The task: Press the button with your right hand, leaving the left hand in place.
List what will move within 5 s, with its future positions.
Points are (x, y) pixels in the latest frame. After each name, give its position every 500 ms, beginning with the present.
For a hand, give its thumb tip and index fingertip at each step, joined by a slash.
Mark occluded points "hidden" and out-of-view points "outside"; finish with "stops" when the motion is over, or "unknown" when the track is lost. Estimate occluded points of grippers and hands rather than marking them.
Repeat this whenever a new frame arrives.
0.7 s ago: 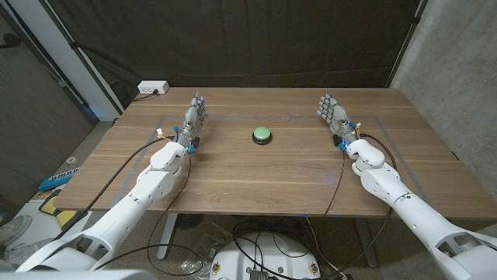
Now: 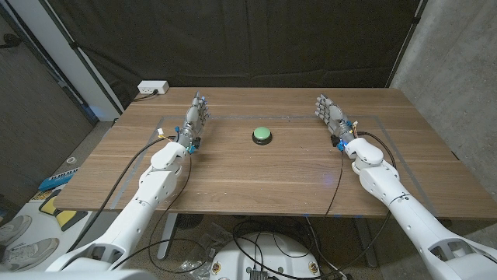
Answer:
right robot hand: (327, 100)/(322, 95) (315, 99)/(310, 94) (304, 98)/(298, 93) (292, 97)/(287, 92) (277, 101)/(275, 93) (264, 105)/(265, 96) (253, 109)/(254, 98) (243, 115)/(244, 104) (238, 121)/(239, 112) (237, 127)/(238, 117) (238, 131)/(240, 121)

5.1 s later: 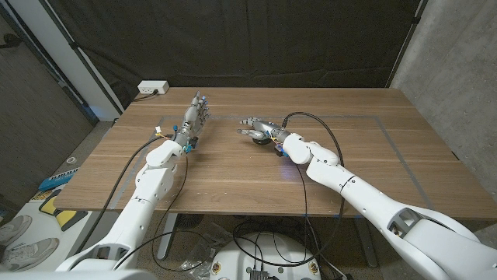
right robot hand: (238, 131)/(240, 121) (241, 134)/(244, 124) (244, 135)/(248, 126) (245, 132)/(251, 122) (241, 132)/(250, 122) (241, 133)/(253, 121) (240, 132)/(252, 120) (238, 128)/(248, 117) (237, 123)/(245, 115) (239, 111)/(244, 104) (247, 98)/(251, 94)

